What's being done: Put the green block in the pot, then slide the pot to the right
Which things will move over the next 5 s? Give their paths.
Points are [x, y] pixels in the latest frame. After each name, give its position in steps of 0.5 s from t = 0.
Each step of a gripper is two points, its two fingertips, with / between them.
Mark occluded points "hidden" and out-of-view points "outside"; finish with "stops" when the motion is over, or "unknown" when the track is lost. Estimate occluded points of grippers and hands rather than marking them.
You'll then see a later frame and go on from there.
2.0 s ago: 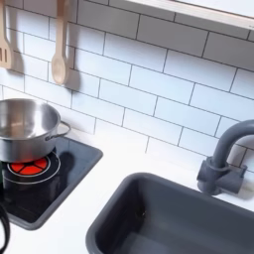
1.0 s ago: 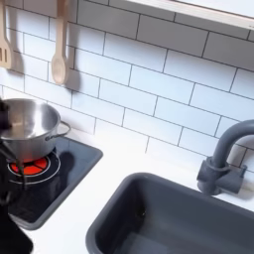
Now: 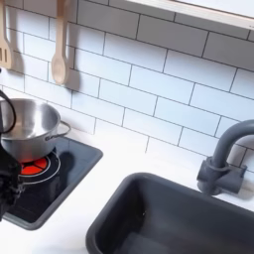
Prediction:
black robot gripper: [0, 221]/[0, 206] [0, 198]/[0, 184] [0, 176]/[0, 163] [1, 170]/[0, 157] [2, 169]/[0, 156] [2, 173]/[0, 160] [3, 183]/[0, 170] [3, 189]/[0, 176] [4, 194]/[0, 181] [3, 190]/[0, 178] [2, 179]/[0, 169]

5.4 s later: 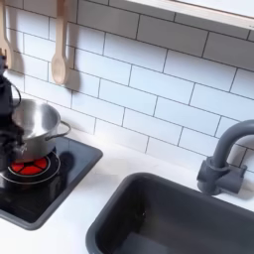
green block: hidden hidden [5, 96] [8, 88] [10, 93] [15, 104] [21, 119] [24, 125] [24, 127] [26, 130] [35, 142]
steel pot: [24, 130] [24, 130] [24, 130] [24, 130] [24, 130] [24, 130] [24, 130] [24, 130] [25, 132] [27, 135] [35, 146]
black robot gripper: [2, 170]/[0, 162] [13, 134]/[0, 126] [22, 106]/[0, 99] [24, 98]/[1, 91] [26, 102]/[3, 95] [29, 107]/[3, 99] [32, 112]/[2, 101] [34, 120]/[2, 109] [41, 132]/[10, 120] [43, 142]/[12, 131] [52, 158]/[21, 148]

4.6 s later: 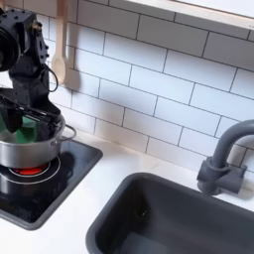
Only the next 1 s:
green block: [26, 131] [35, 143] [40, 151]
steel pot: [27, 136] [36, 147] [42, 154]
black robot gripper: [43, 144]/[12, 133] [53, 159]/[22, 149] [59, 165]/[26, 154]

